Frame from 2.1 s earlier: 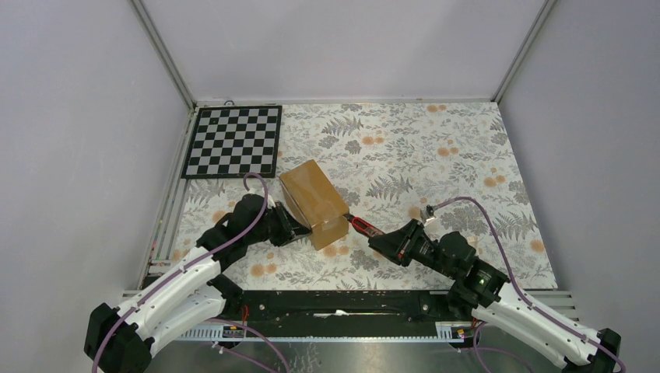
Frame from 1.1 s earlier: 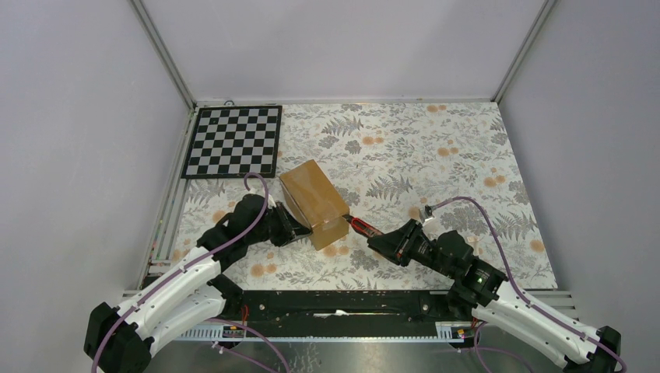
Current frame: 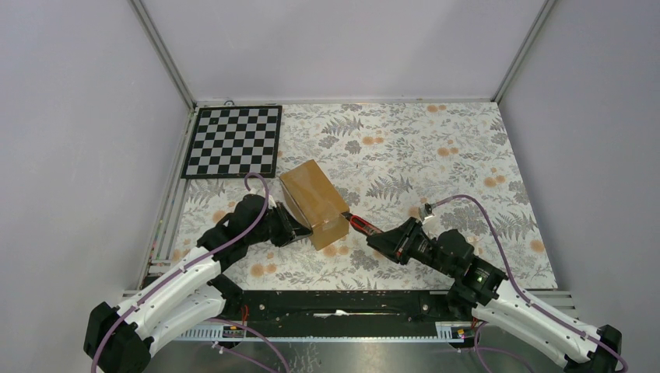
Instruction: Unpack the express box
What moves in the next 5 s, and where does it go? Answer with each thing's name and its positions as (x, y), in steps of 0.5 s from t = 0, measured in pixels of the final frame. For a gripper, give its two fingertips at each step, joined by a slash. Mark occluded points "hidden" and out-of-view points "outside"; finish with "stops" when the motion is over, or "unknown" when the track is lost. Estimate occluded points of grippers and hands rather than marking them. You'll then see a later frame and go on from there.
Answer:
red utility knife: (367, 228) (367, 228) (366, 228) (366, 228) (365, 229) (365, 230) (364, 230) (364, 228) (372, 214) (374, 201) (351, 219)
robot's left gripper: (310, 232)/(311, 231) (310, 232)/(311, 231) (310, 232)/(311, 231) (310, 231)/(311, 231) (311, 231)/(312, 231) (311, 231)/(312, 231) (311, 231)/(312, 230) (315, 229)/(316, 229) (318, 227)/(319, 226) (301, 215)/(303, 214) (289, 200)/(294, 197)
robot's right gripper: (367, 238)/(368, 241) (366, 238)/(367, 241) (366, 239)/(367, 242) (366, 239)/(367, 242) (366, 239)/(367, 242) (366, 240)/(367, 243) (365, 239)/(366, 242) (363, 240)/(364, 243) (371, 227)/(374, 229) (371, 207)/(377, 207) (347, 243)/(352, 240)

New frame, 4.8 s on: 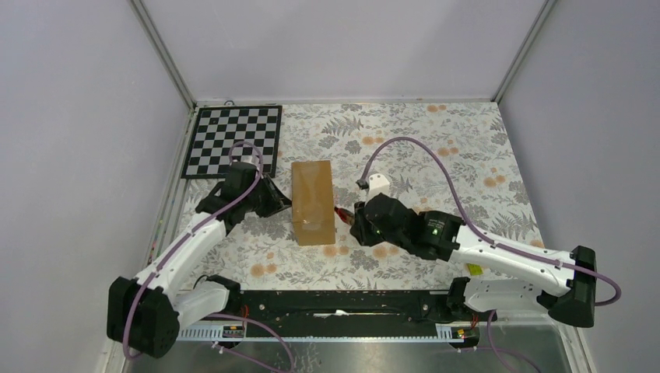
robot's left gripper: (289, 205)/(292, 203) (283, 183)/(294, 178) (306, 186)/(316, 181) (309, 195)/(318, 190) stops
robot's right gripper: (351, 231)/(357, 229) (345, 226)/(351, 223) (321, 231)/(326, 226) (310, 239)/(314, 233) (312, 241)/(316, 235) (308, 241)/(311, 235) stops

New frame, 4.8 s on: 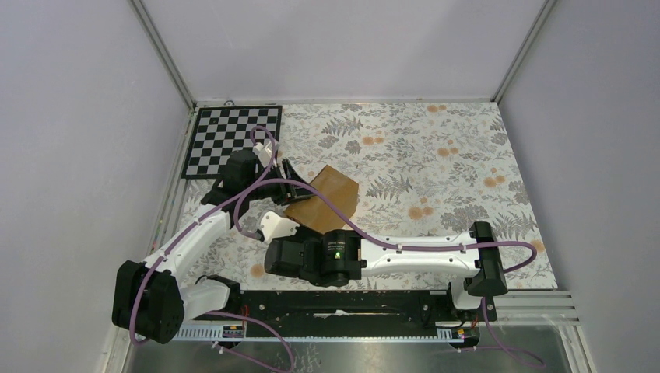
robot's left gripper: (310, 196)/(317, 192) (310, 196)/(317, 192) (310, 196)/(317, 192) (310, 196)/(316, 192) (309, 196)/(316, 193) (309, 196)/(315, 193) (308, 196)/(314, 193) (308, 196)/(314, 193) (304, 189)/(312, 185) (270, 182)/(278, 178) (295, 223)/(300, 221)
robot's right gripper: (308, 238)/(311, 232) (308, 240)/(311, 234) (309, 241)/(313, 235) (314, 243)/(317, 237) (317, 246)/(321, 240) (321, 249)/(324, 242) (326, 251)/(329, 245) (330, 253)/(334, 247) (336, 248)/(341, 242) (380, 217)/(386, 215) (348, 203)/(354, 202)

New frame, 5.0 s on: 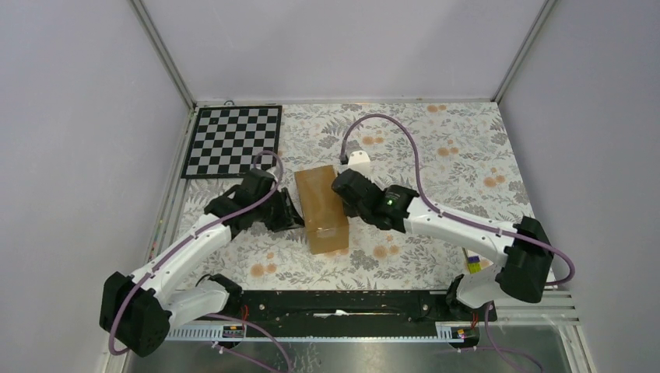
red utility knife: hidden (362, 173) (366, 232) (361, 239) (358, 243) stops
robot's left gripper: (299, 225)/(304, 223) (298, 211)/(306, 209) (282, 161)/(301, 156) (276, 160)/(297, 155) (269, 169)/(280, 165) (277, 176)/(284, 173) (279, 177)/(285, 175) (281, 179)/(286, 177) stops
robot's right gripper: (346, 201)/(352, 199) (358, 185)/(364, 184) (364, 245)/(368, 246) (362, 250)/(365, 252) (357, 257)/(359, 259) stops

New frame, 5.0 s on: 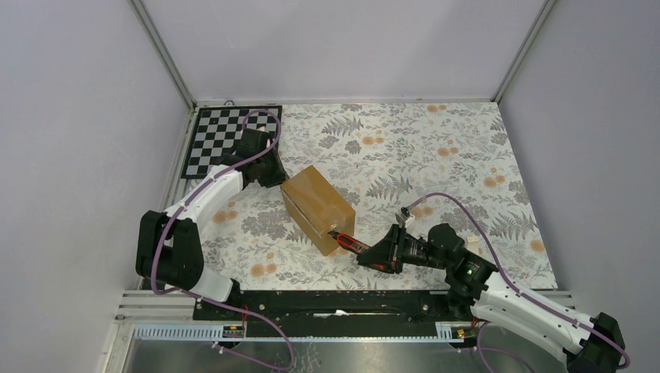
brown cardboard box: (318, 209) (318, 209) (318, 209) (318, 209) (319, 210) (320, 212) (321, 212) (323, 208) (325, 204) (330, 203) (333, 202)
red utility knife: (356, 246) (356, 246) (357, 246) (357, 245) (357, 245) (357, 246) (363, 245) (367, 241) (368, 238) (365, 238) (361, 241)
robot's left gripper: (285, 181)/(289, 179) (286, 180)/(290, 178) (286, 180)/(290, 178) (286, 180)/(290, 178) (286, 181)/(290, 179) (289, 182)/(292, 181) (290, 184)/(290, 184) (292, 182)/(292, 181) (291, 181)/(291, 181) (297, 198)/(297, 198) (293, 195)/(296, 194)

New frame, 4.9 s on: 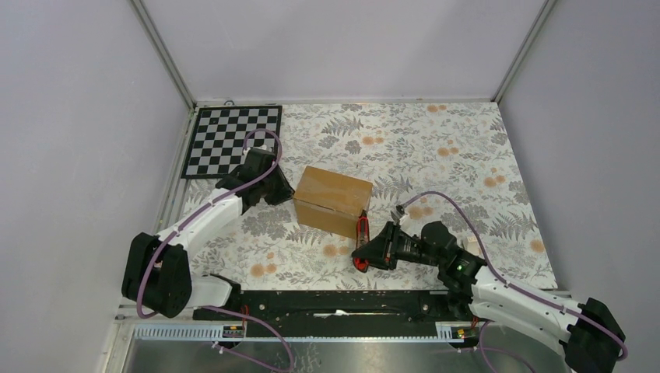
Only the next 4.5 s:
brown cardboard box: (333, 202) (329, 203) (327, 204) (325, 205) (324, 207) (323, 209) (322, 209) stops
red utility knife: (362, 241) (357, 243) (355, 245) (353, 248) (353, 251) (352, 253) (352, 250) (354, 246) (355, 243) (356, 240)
robot's left gripper: (294, 196)/(296, 194) (281, 191)/(288, 187) (272, 166)/(289, 159) (280, 169)/(305, 162) (289, 163)/(314, 159) (299, 169)/(321, 163) (301, 173)/(322, 166) (301, 177)/(321, 169) (299, 177)/(319, 169) (294, 175)/(315, 165)
robot's right gripper: (352, 254)/(353, 257) (349, 257)/(350, 259) (348, 259)/(349, 262) (347, 262)/(347, 265) (347, 267)/(348, 270) (347, 266)/(347, 269) (348, 264)/(348, 267) (346, 259)/(345, 263) (346, 257)/(345, 260) (353, 259)/(355, 261)

